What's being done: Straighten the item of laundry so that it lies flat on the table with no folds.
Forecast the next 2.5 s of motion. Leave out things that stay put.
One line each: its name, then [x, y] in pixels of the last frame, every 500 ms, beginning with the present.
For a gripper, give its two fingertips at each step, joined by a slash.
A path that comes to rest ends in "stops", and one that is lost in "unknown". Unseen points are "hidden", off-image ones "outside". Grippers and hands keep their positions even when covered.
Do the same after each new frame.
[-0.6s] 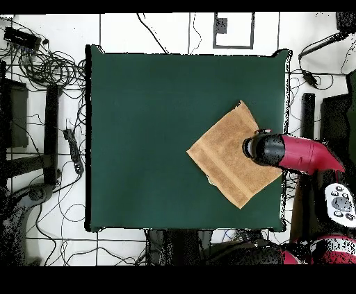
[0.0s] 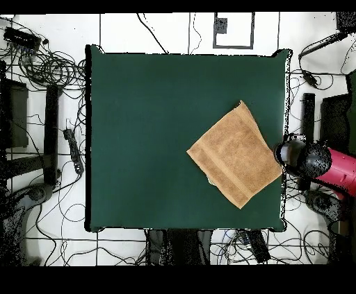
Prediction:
gripper: [287, 142]/[287, 153] [278, 138]/[278, 150] [259, 130]/[259, 142] [242, 122]/[242, 134] [223, 115]/[222, 127] [203, 115]/[203, 127]

